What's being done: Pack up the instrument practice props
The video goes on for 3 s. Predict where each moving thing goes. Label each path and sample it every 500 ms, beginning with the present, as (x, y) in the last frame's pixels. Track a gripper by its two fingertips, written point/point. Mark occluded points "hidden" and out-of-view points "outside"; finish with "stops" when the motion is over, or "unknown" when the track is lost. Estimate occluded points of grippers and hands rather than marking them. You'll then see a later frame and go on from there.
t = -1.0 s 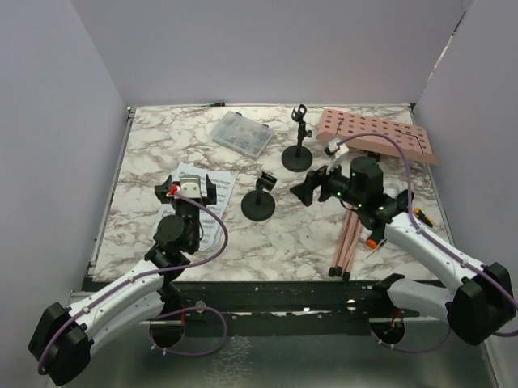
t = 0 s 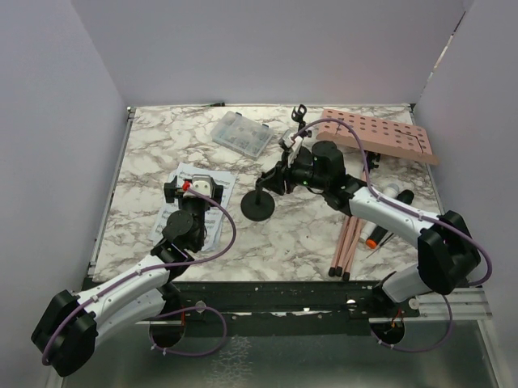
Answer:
short black microphone stand: (259, 199) (260, 183) (262, 175) (265, 168) (267, 162) stops
robot's left gripper: (179, 175)/(211, 177) (179, 175)/(211, 177) (177, 174)/(210, 176) (176, 174)/(209, 176) (153, 176)/(189, 175) (125, 194)/(162, 189) (122, 206)/(156, 199)
robot's right gripper: (260, 183)/(265, 176) (264, 163)/(267, 160) (270, 141)/(275, 138) (271, 141)/(292, 127) (319, 155)/(350, 148) (374, 183)/(408, 189) (399, 195)/(430, 206)

